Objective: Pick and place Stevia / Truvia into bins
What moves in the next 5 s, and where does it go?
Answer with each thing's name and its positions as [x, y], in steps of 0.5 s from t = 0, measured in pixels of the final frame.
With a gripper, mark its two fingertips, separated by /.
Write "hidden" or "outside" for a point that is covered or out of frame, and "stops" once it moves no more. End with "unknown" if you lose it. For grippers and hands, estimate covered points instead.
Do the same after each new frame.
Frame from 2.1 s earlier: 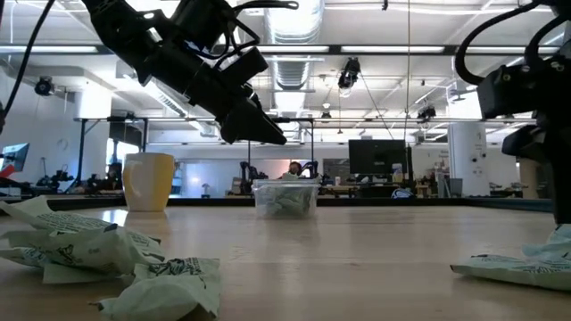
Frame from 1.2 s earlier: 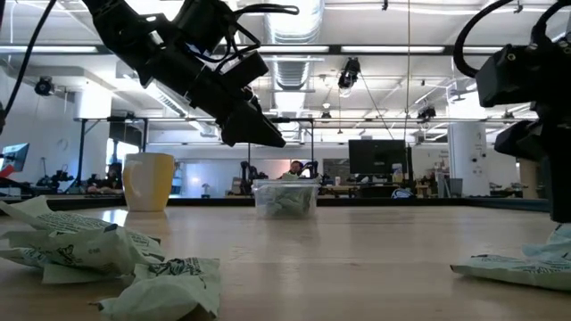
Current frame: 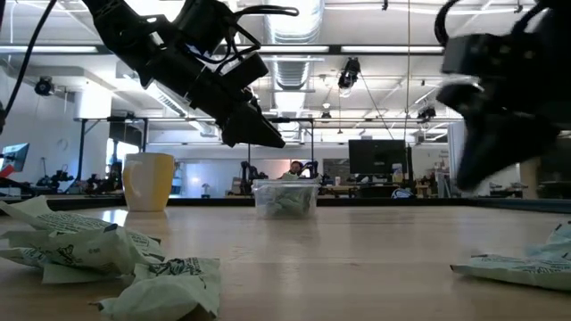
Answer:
pale green sweetener packet: [469, 187] [354, 134] [310, 131] [291, 162] [289, 177] stops
pale green sweetener packet: [73, 225] [73, 225] [73, 225] [73, 225] [73, 225] [73, 225] [73, 225] [73, 225] [73, 225] [81, 227] [115, 235]
pale green sweetener packet: [84, 249] [84, 249] [84, 249] [84, 249] [84, 249] [84, 249] [84, 249] [84, 249] [84, 249] [88, 248] [105, 244]
robot's left gripper: [278, 137]/[281, 144] [265, 149]/[267, 156] [235, 134]/[233, 137] [207, 128]/[200, 127] [187, 137]/[178, 135] [137, 139]/[109, 126] [94, 145]/[25, 122] [103, 193]/[30, 181] [97, 196]/[34, 187] [96, 229]/[35, 228] [99, 235]/[36, 235]
robot's right gripper: [457, 186]/[457, 186] [345, 126]/[345, 126] [298, 127]/[298, 127] [280, 157]/[280, 157] [276, 168]/[276, 166] [309, 141]/[305, 141] [326, 140]/[320, 141] stops

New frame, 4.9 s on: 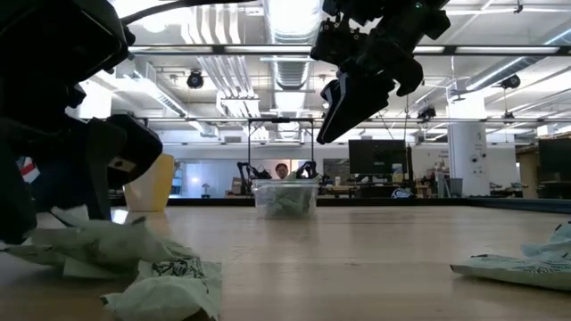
pale green sweetener packet: [114, 235] [119, 236] [120, 235] [146, 225] [215, 181] [263, 156] [274, 159] [272, 167] [271, 175] [269, 179] [269, 179]
robot's left gripper: [98, 235]/[35, 235] [117, 229]/[65, 228] [124, 224]/[74, 225] [111, 224]/[109, 224] [207, 150]/[207, 150] [267, 165]/[267, 165] [268, 160]/[268, 160] [264, 171]/[264, 171] [266, 154]/[266, 159] [251, 132]/[246, 132] [253, 129]/[248, 128]
robot's right gripper: [326, 140]/[321, 141] [326, 140]/[321, 141] [326, 140]/[321, 141] [326, 140]/[321, 141] [326, 140]/[322, 141] [352, 155]/[346, 156] [371, 173]/[364, 173] [374, 176]/[368, 177] [374, 175]/[368, 176] [449, 156]/[442, 160] [569, 192]/[565, 196]

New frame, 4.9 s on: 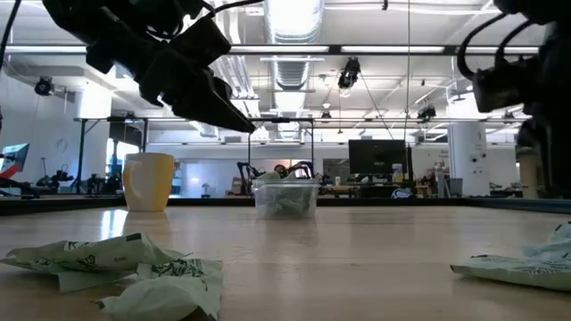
pale green sweetener packet: hidden hidden hidden hidden hidden [508, 167] [406, 119] [335, 129] [292, 161] [281, 172] [282, 179]
robot's left gripper: [252, 130]/[246, 129] [264, 114]/[260, 113] [264, 115]/[260, 114] [264, 116]/[260, 115] [263, 117]/[259, 116] [263, 117]/[259, 116] [260, 123]/[256, 120] [237, 141]/[229, 137] [204, 152]/[188, 144] [159, 184]/[138, 179] [161, 185]/[142, 180]
robot's right gripper: [562, 188]/[556, 193] outside/[569, 203] outside outside outside [534, 185]/[534, 185] [391, 94]/[391, 94] [327, 121]/[327, 121] [286, 159]/[286, 159] [274, 170]/[274, 170] [279, 176]/[281, 176]

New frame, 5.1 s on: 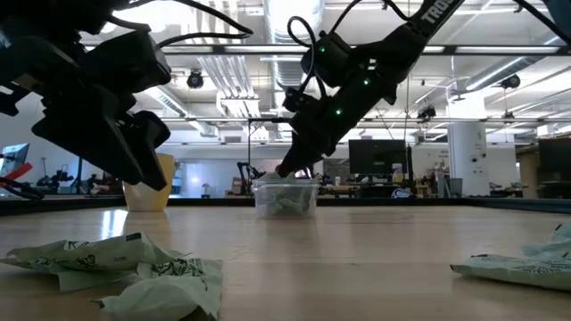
pale green sweetener packet: [62, 265] [62, 265] [62, 265] [58, 263] [51, 258] [122, 205] [238, 119] [268, 143] [277, 170] [278, 182] [282, 183]
pale green sweetener packet: [100, 254] [100, 254] [100, 254] [99, 252] [102, 251] [134, 248] [183, 242] stops
robot's left gripper: [161, 185]/[142, 180] [151, 175]/[120, 164] [125, 226]/[58, 215] [98, 260]/[48, 257] [52, 273]/[48, 273] [151, 184]/[151, 184] [227, 113]/[227, 113] [265, 139]/[265, 139] [282, 178]/[282, 178] [284, 179]/[284, 179] [281, 167]/[287, 169]
robot's right gripper: [279, 174]/[281, 174] [316, 131]/[315, 132] [335, 124]/[331, 125] [334, 124]/[331, 125] [334, 124]/[332, 125] [333, 124]/[331, 124] [328, 119]/[326, 120] [340, 129]/[338, 129] [351, 136]/[349, 136] [353, 137]/[350, 138] [363, 143]/[360, 144]

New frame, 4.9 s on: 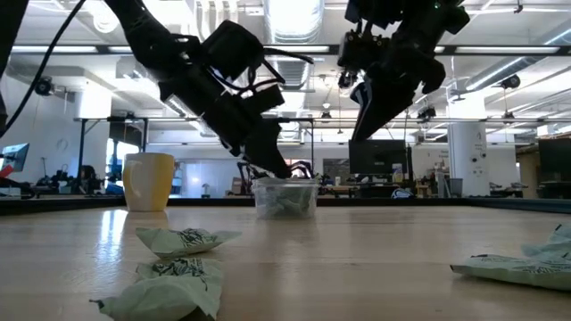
pale green sweetener packet: hidden hidden hidden hidden hidden hidden [560, 226] [559, 221] [556, 209] [525, 184] [396, 124]
robot's left gripper: [283, 172]/[287, 175] [261, 149]/[263, 150] [260, 150]/[261, 151] [282, 123]/[284, 124] [284, 119]/[286, 120] [284, 120]/[286, 120] [279, 127]/[281, 128] [279, 128]/[280, 129] [279, 128]/[280, 129] [279, 128]/[280, 129] [266, 145]/[266, 147]
robot's right gripper: [358, 140]/[355, 141] [426, 171]/[420, 173] [544, 184]/[537, 186] outside outside outside outside/[561, 211] outside/[564, 220] outside/[562, 229] [541, 189]/[533, 189] [392, 121]/[391, 119]

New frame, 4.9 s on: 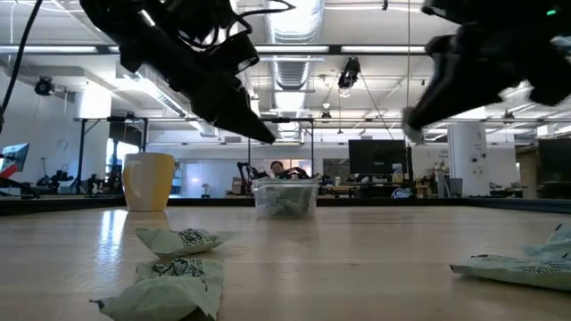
pale green sweetener packet: [183, 242] [183, 242] [183, 242] [183, 242] [183, 242] [184, 241] [188, 239] [197, 234] [220, 209] [258, 159] [282, 142]
pale green sweetener packet: [413, 125] [326, 119] [300, 147] [283, 168] [280, 172] stops
robot's left gripper: [272, 137]/[272, 139] [239, 164]/[237, 165] [224, 170]/[221, 170] [206, 186]/[202, 188] [206, 155]/[177, 145] [222, 185]/[177, 174] [222, 250]/[176, 254] [221, 252]/[185, 262] [209, 238]/[198, 241] [268, 131]/[265, 133] [291, 136]/[291, 137]
robot's right gripper: [413, 126]/[412, 125] [326, 120]/[327, 119] [299, 153]/[299, 152] [297, 153]/[297, 150] [365, 161]/[361, 162] [398, 166]/[391, 168] [400, 134]/[392, 140] [399, 132]/[391, 138] [399, 132]/[391, 138] [398, 131]/[390, 137] [393, 129]/[384, 134]

